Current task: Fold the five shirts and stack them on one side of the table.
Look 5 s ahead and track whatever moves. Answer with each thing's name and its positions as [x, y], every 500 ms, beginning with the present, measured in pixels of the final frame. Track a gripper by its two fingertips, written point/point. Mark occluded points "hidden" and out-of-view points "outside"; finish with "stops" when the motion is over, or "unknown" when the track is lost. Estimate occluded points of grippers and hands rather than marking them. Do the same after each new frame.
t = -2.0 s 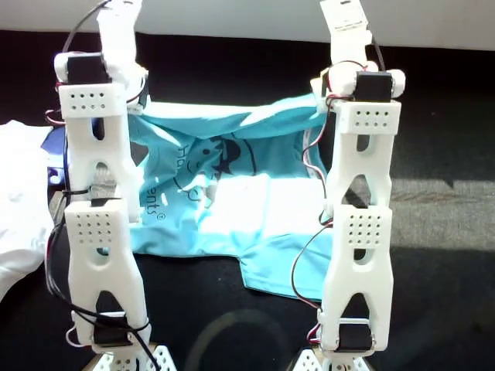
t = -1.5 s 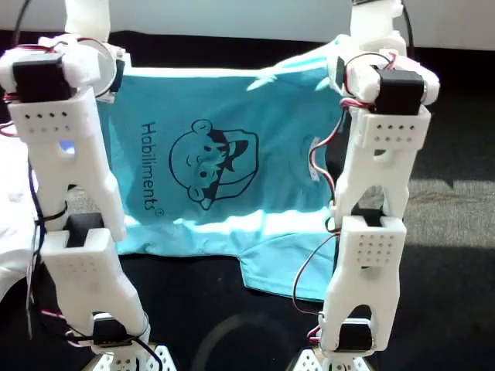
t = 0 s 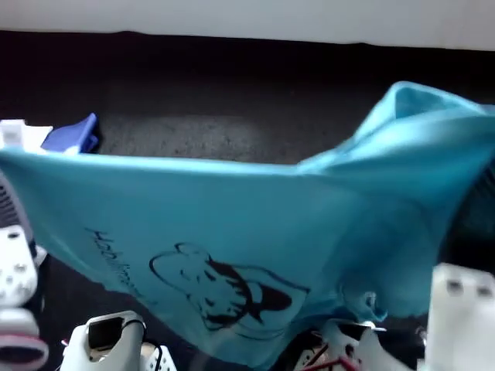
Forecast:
turquoise printed T-shirt: [259, 223] [281, 196] [285, 194] [282, 200] [275, 200] [264, 203] [252, 209] stops
left gripper: [0, 165]/[2, 162] [49, 122]/[60, 121] [119, 133]/[140, 134] [171, 168]/[193, 169] [170, 187]/[181, 188] [139, 211]/[145, 211] [103, 243]/[109, 241] [87, 213]/[113, 202] [138, 156]/[165, 153] [187, 142]/[211, 143] [213, 139]/[229, 141]
right gripper: [491, 135]/[493, 138] [398, 54]/[405, 56] [360, 75]/[367, 76] [368, 122]/[375, 123] [380, 127]/[386, 128] [365, 123]/[374, 125] [333, 120]/[348, 121] [338, 135]/[354, 138] [344, 137]/[359, 139] stops

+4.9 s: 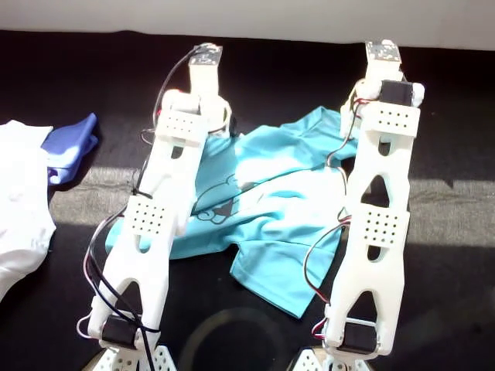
turquoise printed T-shirt: [252, 209] [252, 209] [243, 205] [234, 201] [232, 204] [230, 207] [228, 202] [226, 185] [225, 168] [243, 172] [263, 189]
left gripper: [210, 139]/[230, 141] [221, 140]/[227, 141] [169, 144]/[175, 143] [116, 148]/[122, 146] [109, 160]/[115, 159] [102, 173]/[109, 171] [92, 170]/[98, 169] [76, 146]/[83, 144] [60, 122]/[67, 120] [27, 128]/[34, 126] [0, 144]/[7, 141]
right gripper: [344, 137]/[359, 139] [344, 137]/[359, 139] [332, 131]/[350, 132] [320, 125]/[340, 125] [293, 134]/[308, 133] [267, 142]/[276, 141] [265, 130]/[272, 128] [301, 85]/[312, 83] [337, 40]/[351, 38] [396, 53]/[410, 50] [460, 90]/[470, 87]

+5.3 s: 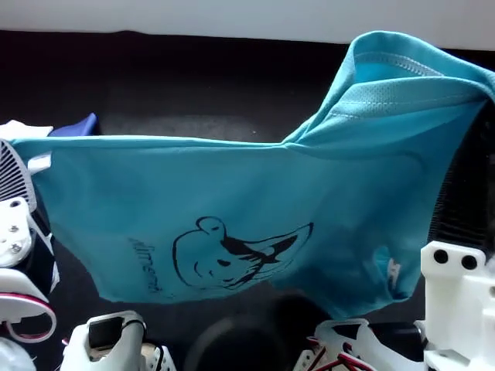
turquoise printed T-shirt: [266, 197] [265, 205] [254, 195] [230, 168] [217, 172] [217, 191] [222, 198] [228, 203] [228, 212] [227, 220] [227, 222]
left gripper: [0, 144]/[6, 141] [5, 151]/[12, 149] [30, 135]/[42, 134] [69, 105]/[79, 104] [99, 100]/[106, 100] [112, 121]/[118, 121] [114, 145]/[121, 144] [114, 168]/[121, 167] [112, 198]/[118, 197] [109, 230]/[115, 229] [111, 242]/[117, 241]
right gripper: [489, 100]/[493, 98] [484, 111]/[491, 108] [427, 78]/[440, 76] [344, 37]/[355, 35] [312, 70]/[319, 70] [298, 107]/[305, 106] [311, 108]/[317, 108] [329, 101]/[335, 102] [320, 143]/[326, 143] [318, 222]/[325, 221] [322, 257]/[328, 257]

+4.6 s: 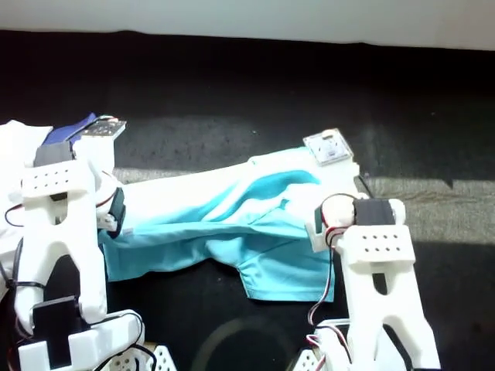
turquoise printed T-shirt: [227, 221] [227, 223] [226, 224] [224, 224] [224, 224] [220, 214] stops
left gripper: [108, 237]/[114, 236] [112, 243]/[118, 243] [105, 235]/[117, 233] [89, 213]/[111, 209] [129, 216]/[136, 216] [121, 192]/[128, 191] [109, 170]/[116, 169] [110, 173]/[116, 172] [108, 176]/[114, 174] [92, 169]/[98, 168] [86, 201]/[92, 199]
right gripper: [319, 239]/[325, 238] [323, 262]/[329, 261] [323, 261]/[336, 258] [320, 239]/[346, 232] [307, 208]/[316, 206] [315, 189]/[321, 188] [318, 167]/[324, 166] [308, 166]/[315, 166] [322, 162]/[328, 163] [332, 139]/[338, 140] [320, 127]/[327, 127]

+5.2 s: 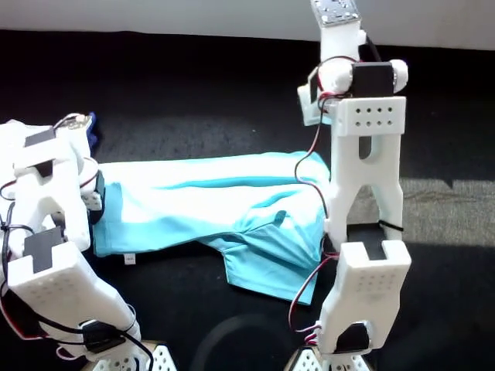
left gripper: [88, 224]/[94, 223] [78, 212]/[84, 210] [88, 237]/[94, 235] [91, 247]/[97, 246] stops
right gripper: [313, 128]/[319, 128] [289, 186]/[297, 184] [277, 227]/[287, 223] [257, 255]/[271, 247] [254, 254]/[267, 245] [258, 251]/[268, 245] [258, 249]/[265, 244] [251, 264]/[258, 260] [249, 278]/[257, 273] [260, 274]/[270, 269] [270, 270]/[283, 264]

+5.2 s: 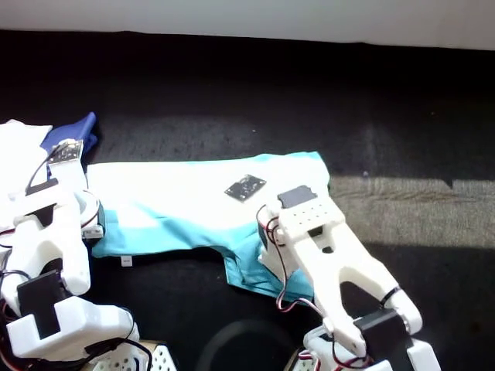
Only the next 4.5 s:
left gripper: [87, 247]/[93, 246] [79, 245]/[86, 243] [72, 237]/[78, 235] [87, 239]/[93, 237] [88, 240]/[94, 239] [75, 237]/[81, 236] [78, 237]/[84, 236] [96, 252]/[102, 251] [98, 258]/[104, 256] [87, 251]/[93, 249]
right gripper: [275, 269]/[288, 262] [297, 273]/[306, 269] [312, 276]/[318, 273] [297, 274]/[307, 269] [284, 279]/[296, 273] [287, 288]/[298, 282] [288, 278]/[301, 271] [289, 277]/[302, 270] [291, 268]/[304, 261] [292, 244]/[307, 237]

